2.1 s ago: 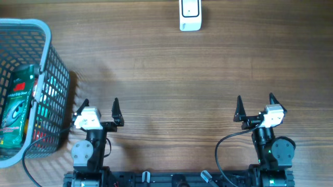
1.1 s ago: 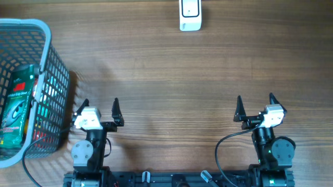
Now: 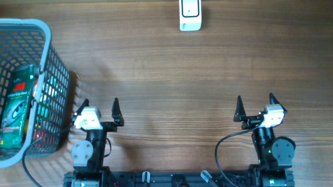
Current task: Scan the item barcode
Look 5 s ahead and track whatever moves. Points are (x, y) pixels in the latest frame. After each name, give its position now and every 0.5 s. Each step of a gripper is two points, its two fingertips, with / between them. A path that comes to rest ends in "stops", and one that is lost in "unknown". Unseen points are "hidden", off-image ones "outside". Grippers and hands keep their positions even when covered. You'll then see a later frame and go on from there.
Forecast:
robot's left gripper: (88, 99)/(116, 99) (94, 94)/(122, 100) (95, 75)/(124, 82) (89, 64)/(119, 62) (49, 65)/(82, 49) outside/(4, 72) (20, 114)/(30, 87) (42, 125)/(51, 102) (48, 124)/(54, 109) (33, 115)/(39, 97) outside/(2, 63)

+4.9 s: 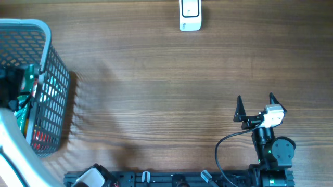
small jar with green lid: hidden (45, 50) (126, 71) (163, 84) (166, 87) stops
green 3M glove package: (17, 106) hidden (17, 106) (17, 106) (17, 106) (17, 106) hidden (17, 106) (17, 106) (16, 106) (14, 98)
robot's left gripper: (13, 95)/(17, 74) (53, 66)/(65, 49) (141, 74)/(157, 66) (162, 90)/(172, 78) (160, 96)/(176, 79) (132, 67)/(158, 49) (24, 76)/(35, 42) (15, 109)/(1, 82) (40, 117)/(26, 96) (33, 121)/(19, 101) (19, 113)/(19, 113)

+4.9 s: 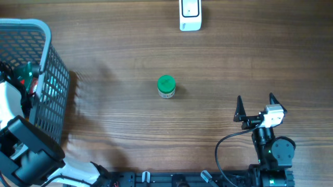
green 3M glove package: (16, 104) (8, 75) (16, 40) (101, 69) (134, 90) (140, 93) stops
robot's left gripper: (21, 116)/(19, 113) (0, 94)/(0, 94) outside (92, 64)/(92, 64) (123, 78)/(123, 78) (133, 70)/(150, 72) (76, 36)/(109, 30) outside (7, 99)/(20, 73) (34, 90)/(48, 75) (38, 92)/(47, 83)

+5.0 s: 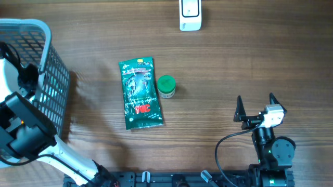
small pink tissue pack: hidden (30, 76) (29, 45) (116, 79) (157, 102) (187, 116) (190, 117) stops
robot's left gripper: (38, 92)/(47, 83) (26, 83)/(32, 76) (40, 56)/(48, 50) (115, 83)/(123, 81) (150, 107)/(157, 105) (183, 116)/(193, 115) (177, 114)/(201, 115) (73, 51)/(104, 35) outside (45, 103)/(41, 79) (51, 104)/(50, 90)

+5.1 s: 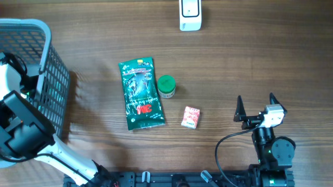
small jar with green lid: (166, 87) (166, 87) (166, 87) (168, 87) (196, 94) (211, 101) stops
light teal wipes packet: (42, 95) (25, 72) (107, 76) (149, 71) (175, 78) (184, 79) stops
red sauce bottle with green cap: hidden (30, 130) (30, 130) (30, 130) (30, 130) (30, 130) hidden (30, 130) hidden (30, 130) (3, 92)
robot's left gripper: (51, 104)/(51, 92) (1, 77)/outside (95, 72)/(106, 59) (129, 81)/(140, 76) (166, 82)/(181, 79) (166, 77)/(191, 77) (39, 55)/(67, 31) outside (25, 142)/(41, 119) (37, 137)/(45, 126) outside/(2, 90)

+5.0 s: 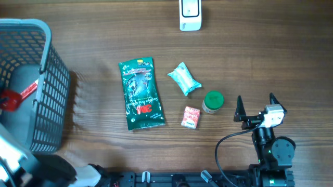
red sauce bottle with green cap: (3, 92) (27, 34) (150, 59) (175, 84) (188, 87) (200, 90) (207, 91) stops
robot's left gripper: outside/(2, 90) (34, 34)/(46, 27) (151, 68)/(163, 66) (172, 86)/(184, 87) (184, 88)/(198, 88) (195, 81)/(211, 85) (147, 36)/(178, 37) (11, 60)/(26, 28) (14, 87)/(15, 58) (40, 99)/(30, 79) (41, 95)/(31, 79)

